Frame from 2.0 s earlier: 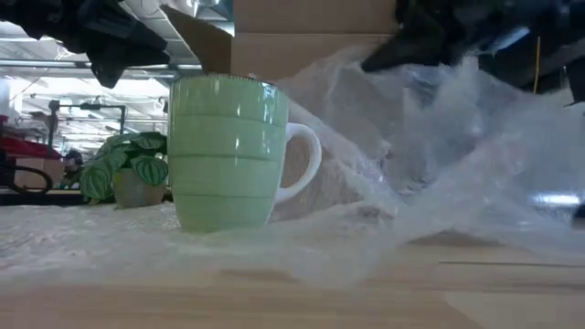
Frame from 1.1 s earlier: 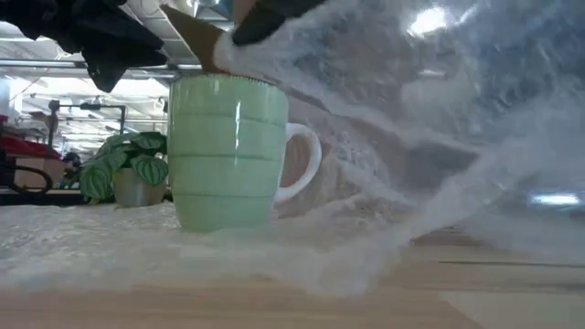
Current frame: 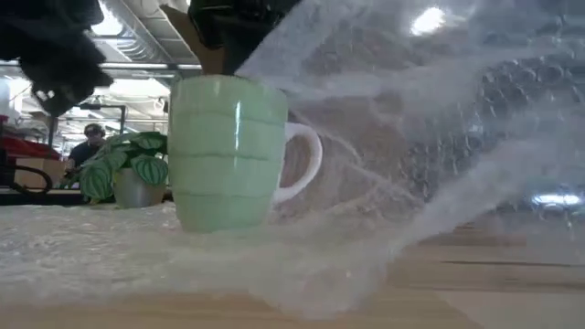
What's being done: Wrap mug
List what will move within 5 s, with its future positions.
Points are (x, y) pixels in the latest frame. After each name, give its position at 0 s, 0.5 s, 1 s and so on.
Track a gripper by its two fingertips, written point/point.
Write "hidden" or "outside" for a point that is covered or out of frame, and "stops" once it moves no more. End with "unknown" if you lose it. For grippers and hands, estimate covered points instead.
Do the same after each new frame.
clear bubble wrap sheet: (346, 166) (346, 164) (346, 164) (345, 164) (341, 164) (327, 161) (303, 148) (297, 142) (306, 142) (314, 142) (294, 152)
left gripper: (112, 82)/(105, 60) (81, 132)/(81, 95) (46, 181)/(71, 116) outside outside (4, 181)/(11, 164) (102, 68)/(110, 57) (161, 13)/(170, 5) (177, 17)/(186, 8) (193, 21)/(202, 10) (200, 26)/(210, 15)
right gripper: (225, 97)/(233, 100) (235, 108)/(244, 110) (236, 108)/(245, 110) (235, 108)/(244, 109) (231, 107)/(240, 109) (230, 107)/(239, 109) (229, 105)/(239, 107) (233, 96)/(242, 99) (239, 83)/(249, 87) (246, 70)/(256, 75) outside

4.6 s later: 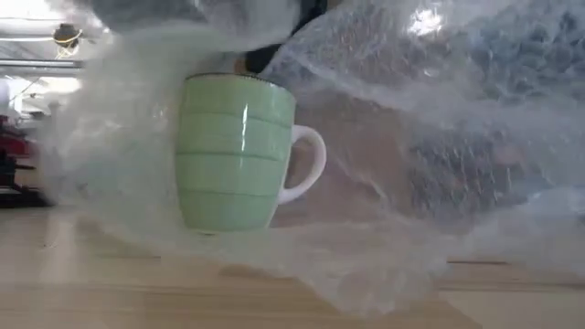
clear bubble wrap sheet: (315, 142) (289, 154) (263, 166) (249, 174) (257, 175) (273, 179) (300, 186) (308, 187) (309, 186) (313, 184) (305, 179)
left gripper: (197, 22)/(206, 11) (201, 27)/(211, 16) (206, 32)/(216, 21) (207, 35)/(218, 24) (203, 27)/(213, 18) (200, 14)/(211, 7) (205, 18)/(216, 8) (206, 24)/(219, 14) (210, 22)/(224, 13) (236, 31)/(250, 20) (267, 37)/(276, 21)
right gripper: (247, 68)/(257, 73) outside outside outside outside (484, 154)/(535, 181) (439, 139)/(479, 160) (411, 166)/(418, 147) (406, 209)/(392, 160) (411, 228)/(390, 172) (413, 229)/(390, 172)

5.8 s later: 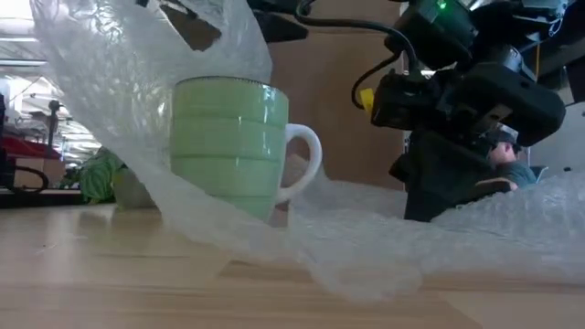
clear bubble wrap sheet: (279, 169) (279, 169) (279, 167) (294, 165) (289, 148) (278, 127) (272, 114) (281, 136) (291, 158) (292, 166) (296, 171)
left gripper: (308, 34)/(306, 7) (197, 32)/(181, 27) (195, 30)/(182, 34) (206, 11)/(186, 16) (223, 19)/(201, 22) (241, 33)/(219, 34) (256, 45)/(233, 45) (258, 50)/(235, 49) (260, 56)/(237, 54) (242, 46)/(224, 46) (249, 57)/(228, 56)
right gripper: (414, 231)/(390, 172) (414, 231)/(390, 172) (414, 231)/(390, 172) (406, 207)/(391, 156) (408, 162)/(409, 128) (412, 113)/(430, 96) (416, 71)/(450, 71) (419, 59)/(461, 69) (421, 47)/(471, 68) (421, 56)/(476, 71) (424, 60)/(482, 74)

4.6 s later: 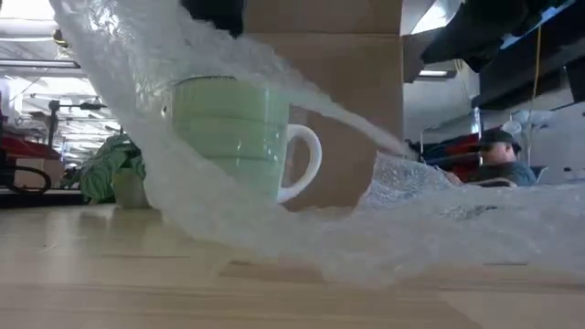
clear bubble wrap sheet: (292, 167) (297, 172) (314, 183) (324, 188) (315, 177) (300, 164) (298, 163) (314, 180) (323, 192) stops
left gripper: (238, 44)/(221, 44) (251, 60)/(230, 59) (242, 94)/(225, 92) (236, 100)/(220, 97) (231, 69)/(213, 70) (228, 57)/(208, 61) (238, 57)/(222, 58) (239, 90)/(224, 90) (237, 118)/(222, 118) stops
right gripper: (421, 58)/(477, 71) (424, 60)/(483, 75) (426, 63)/(485, 78) (428, 64)/(487, 80) (419, 52)/(478, 73) (406, 38)/(463, 65) (403, 50)/(460, 71) (402, 51)/(459, 72) (395, 41)/(453, 68) (381, 44)/(439, 73) (366, 59)/(422, 87)

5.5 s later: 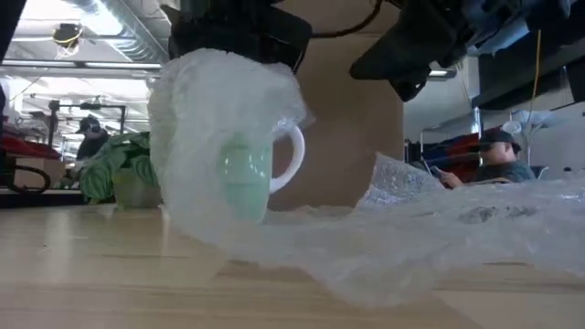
clear bubble wrap sheet: (320, 192) (294, 172) (288, 166) (283, 162) (283, 162) (283, 162) (283, 162) (285, 161) (291, 160) (306, 146) (301, 129)
left gripper: (233, 119)/(218, 119) (247, 87)/(230, 85) (247, 75)/(229, 73) (243, 23)/(225, 20) outside outside outside outside outside outside outside
right gripper: (351, 73)/(405, 101) (352, 76)/(407, 101) (353, 78)/(408, 102) (378, 118)/(431, 115) (457, 139)/(435, 113) (494, 93)/(468, 66) (508, 145)/(530, 127) (524, 199)/(569, 191) (543, 254)/(574, 258) (484, 168)/(498, 172) (467, 115)/(480, 120)

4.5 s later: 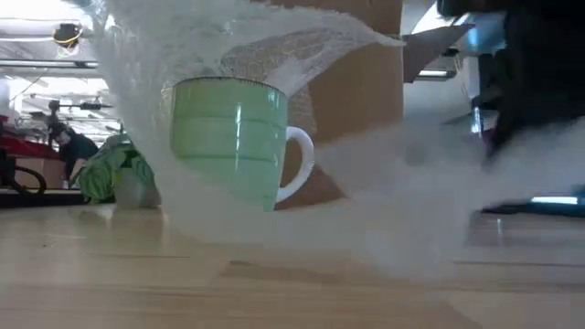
clear bubble wrap sheet: (306, 146) (301, 129) (298, 126) (302, 134) (303, 132) (306, 139) (309, 150) (303, 146) (284, 137) (267, 135) (261, 135)
right gripper: (484, 168)/(498, 172) (467, 115)/(480, 120) (450, 114)/(463, 118) (462, 145)/(475, 150) (448, 140)/(462, 145) (440, 124)/(453, 132) (438, 97)/(449, 108) (435, 86)/(445, 94) outside outside outside

